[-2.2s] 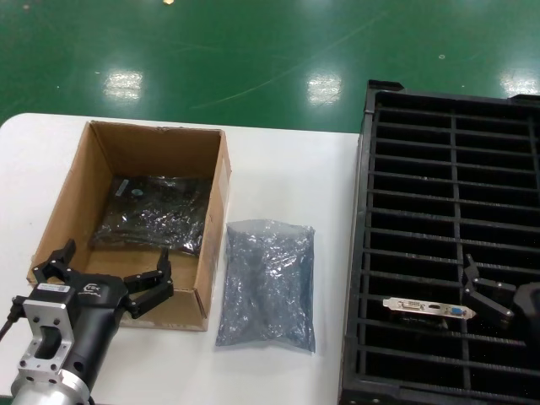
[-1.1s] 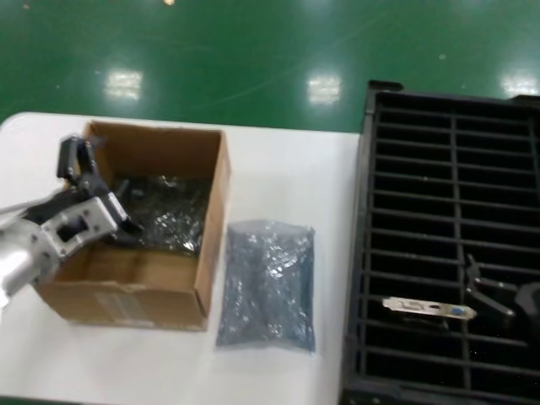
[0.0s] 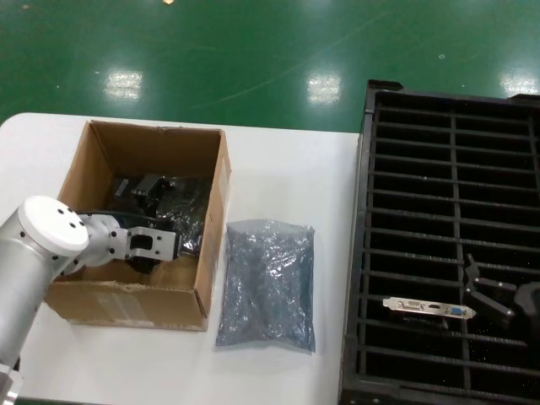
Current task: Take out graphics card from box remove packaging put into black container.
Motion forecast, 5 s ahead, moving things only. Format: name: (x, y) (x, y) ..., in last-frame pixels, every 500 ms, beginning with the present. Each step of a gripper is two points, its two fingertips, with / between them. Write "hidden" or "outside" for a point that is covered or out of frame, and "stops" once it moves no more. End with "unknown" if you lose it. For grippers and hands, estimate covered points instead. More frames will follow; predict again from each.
graphics card: (149, 216) (149, 216) (151, 214) (153, 209) (154, 204) (140, 154) (156, 181) (172, 207) (180, 206) stops
translucent antistatic bag: (154, 214) (154, 214) (155, 212) (156, 208) (158, 202) (148, 152) (165, 178) (182, 204) (190, 207) stops
robot's left gripper: (169, 190)/(163, 253) (165, 200)/(160, 244) (161, 215)/(159, 238) (152, 216)/(152, 222) (150, 192)/(149, 196) (127, 139)/(128, 144) (116, 118)/(116, 123) (174, 179)/(174, 184) (188, 186)/(187, 191) stops
robot's right gripper: (473, 257)/outside (473, 257)/outside (473, 257)/outside (473, 257)/outside (473, 257)/outside (473, 257)/outside (473, 257)/outside (473, 257)/outside (473, 257)/outside (475, 255)/outside (412, 213)/(502, 190)

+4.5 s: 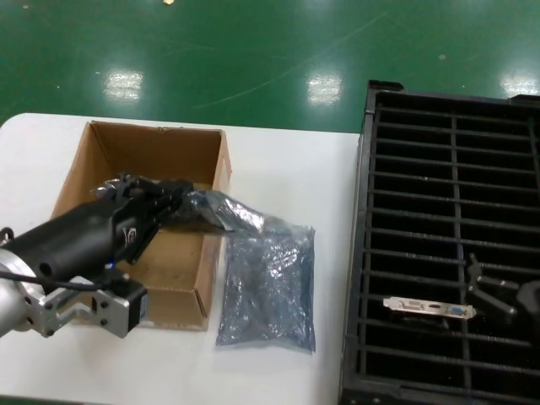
robot's right gripper: (475, 255)/outside (412, 213)/(502, 190) (341, 200)/(417, 158) (288, 225)/(336, 180) (294, 228)/(318, 203) (279, 226)/(285, 218) (268, 225)/(272, 221) (250, 224)/(252, 219) (237, 222)/(239, 218) (233, 234)/(237, 224) (221, 230)/(230, 212)

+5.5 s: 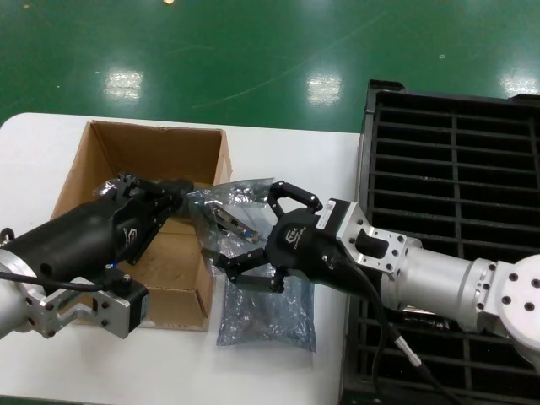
graphics card: (191, 208) (189, 209) (188, 210) (188, 211) (187, 212) (187, 211) (188, 212) (194, 214) (223, 221) (270, 232) (320, 244)
translucent antistatic bag: (192, 216) (190, 214) (188, 213) (187, 212) (186, 212) (186, 212) (186, 214) (187, 210) (190, 205) (192, 200) (196, 193)
robot's right gripper: (212, 245)/(241, 195) (213, 241)/(236, 203) (227, 222)/(238, 206) (220, 225)/(226, 216) (212, 228)/(218, 218) (205, 225)/(218, 208) (207, 221)/(214, 212) (213, 218)/(219, 209) (249, 235)/(256, 225) (334, 251)/(340, 239) (409, 270)/(415, 258)

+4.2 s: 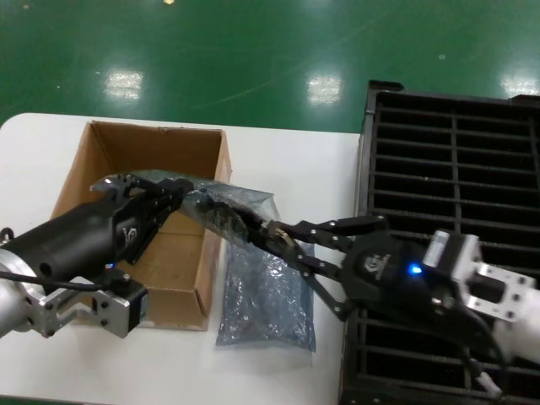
graphics card: (240, 224) (290, 237) (340, 249) (383, 264) (402, 292) (420, 319) (430, 332) (432, 336) (436, 338) (437, 334) (439, 334)
translucent antistatic bag: (191, 204) (194, 197) (197, 190) (199, 185) stops
robot's right gripper: (280, 239)/(286, 228) (374, 265)/(380, 253) (410, 269)/(416, 258) (409, 265)/(414, 252) (435, 262)/(438, 250) (447, 314)/(449, 300) (454, 335)/(456, 322) (452, 332)/(454, 320) (457, 337)/(458, 325) (458, 332)/(459, 320) (457, 327)/(458, 316)

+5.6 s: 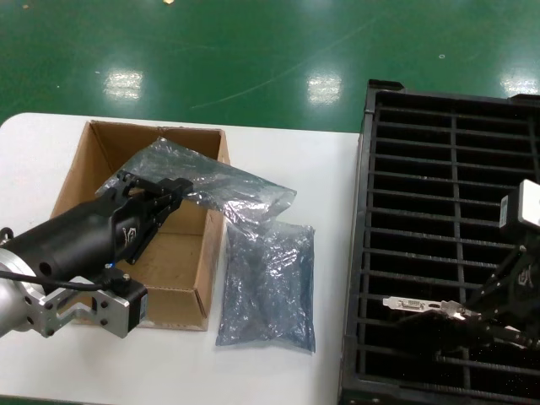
graphics card: (444, 333) (437, 334) (429, 335) (420, 337) (415, 340) (428, 342) stops
translucent antistatic bag: (199, 185) (199, 185) (199, 185) (199, 185) (199, 185) (209, 195) (235, 221) (261, 248) (274, 274) (267, 301) (259, 328)
blue-gray antistatic bag: (267, 284) (267, 284) (267, 284) (267, 284) (267, 284) (267, 284) (267, 284) (267, 284) (270, 283) (275, 278) (281, 274)
robot's left gripper: (188, 186)/(187, 191) (188, 186)/(187, 191) (188, 186)/(187, 191) (188, 186)/(187, 191) (188, 186)/(187, 191) (188, 186)/(187, 191) (188, 186)/(187, 191) (243, 207)/(245, 213) (261, 252)/(264, 255) (268, 226)/(273, 230) (226, 200)/(247, 211)
robot's right gripper: (466, 327)/(467, 315) (454, 328)/(454, 317) (447, 331)/(447, 319) (439, 331)/(439, 319) (435, 333)/(436, 304) (410, 279)/(438, 228) (460, 227)/(528, 179) (466, 233)/outside stops

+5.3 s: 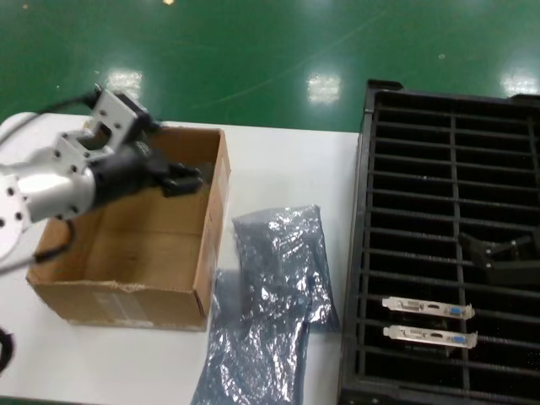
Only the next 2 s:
robot's left gripper: (160, 126)/(198, 157) (87, 72)/(146, 131) (114, 96)/(187, 159) (124, 124)/(204, 178) (113, 160)/(199, 198)
robot's right gripper: (466, 233)/outside (458, 230)/(536, 178) (446, 222)/(526, 175) (445, 218)/(531, 180) (453, 223)/outside

